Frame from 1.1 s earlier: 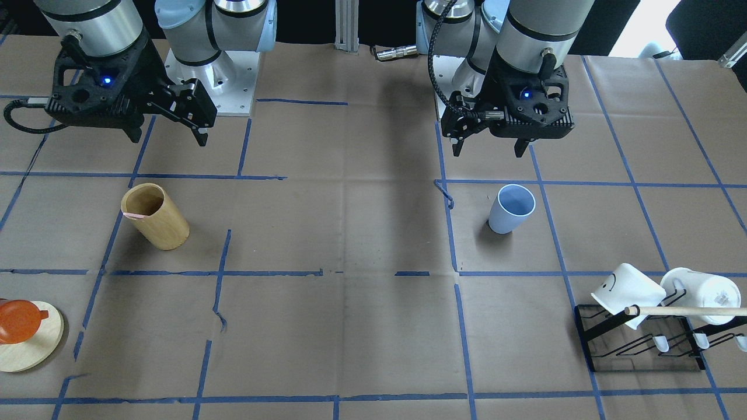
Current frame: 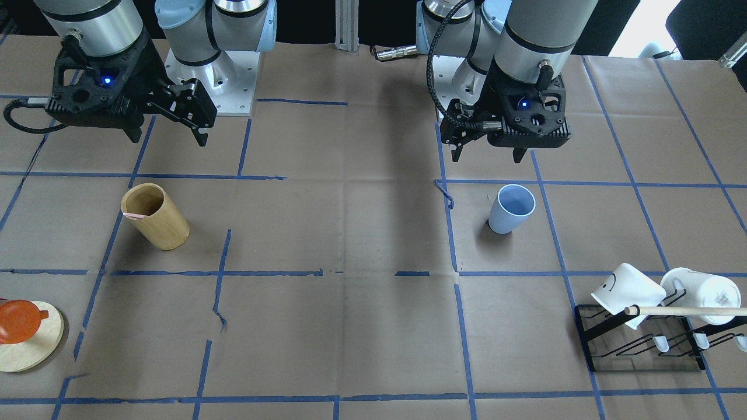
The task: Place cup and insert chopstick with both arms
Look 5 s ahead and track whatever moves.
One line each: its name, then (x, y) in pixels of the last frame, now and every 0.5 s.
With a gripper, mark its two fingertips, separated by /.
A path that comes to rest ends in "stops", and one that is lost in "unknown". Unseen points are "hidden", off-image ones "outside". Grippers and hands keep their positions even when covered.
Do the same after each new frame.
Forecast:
light blue cup: (511, 209) (511, 209) (511, 209) (511, 209) (510, 211) (509, 213) (483, 220) (415, 233) (347, 246) (342, 256) (341, 258)
pink chopstick: (142, 218) (142, 218) (142, 218) (142, 218) hidden hidden hidden hidden (121, 175) (152, 154) (161, 154)
robot's left gripper: (513, 158)/(457, 157) (515, 164)/(462, 161) (524, 181)/(477, 178) (520, 199)/(479, 196) (510, 203)/(479, 201) (495, 206)/(493, 206) (482, 210)/(480, 210) (396, 225)/(394, 226) (316, 247)/(314, 248) (322, 254)/(320, 254) (330, 256)/(318, 258)
robot's right gripper: (203, 143)/(142, 139) (185, 146)/(122, 144) (116, 167)/(53, 171) (144, 204)/(88, 211) (160, 220)/(107, 226) (156, 222)/(114, 226) (141, 223)/(130, 224) (120, 212)/(116, 212) (103, 171)/(98, 172) (138, 163)/(134, 163) (146, 166)/(142, 166)

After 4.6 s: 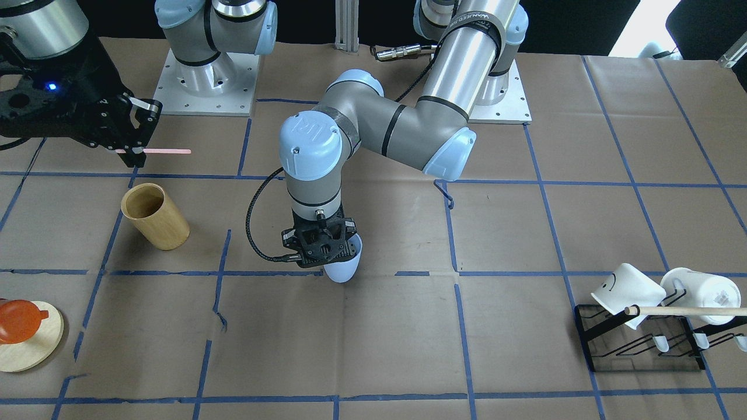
pink chopstick: (156, 152) (161, 154) (165, 159) (176, 177) (234, 222) (268, 240) (295, 252) (322, 264) (331, 268) stops
robot's left gripper: (323, 254)/(321, 254) (332, 255)/(316, 259) (351, 233)/(305, 242) (428, 172)/(374, 176) (504, 132)/(449, 131) (515, 124)/(462, 124) (513, 131)/(460, 131) (510, 136)/(457, 136) stops
robot's right gripper: (140, 163)/(135, 163) (147, 167)/(142, 167) (150, 175)/(145, 175) (162, 203)/(157, 203) (258, 257)/(253, 257) (321, 279)/(316, 279) (322, 293)/(318, 292) (339, 289)/(304, 284) (309, 242)/(248, 238) (224, 168)/(162, 166) (207, 149)/(146, 145)

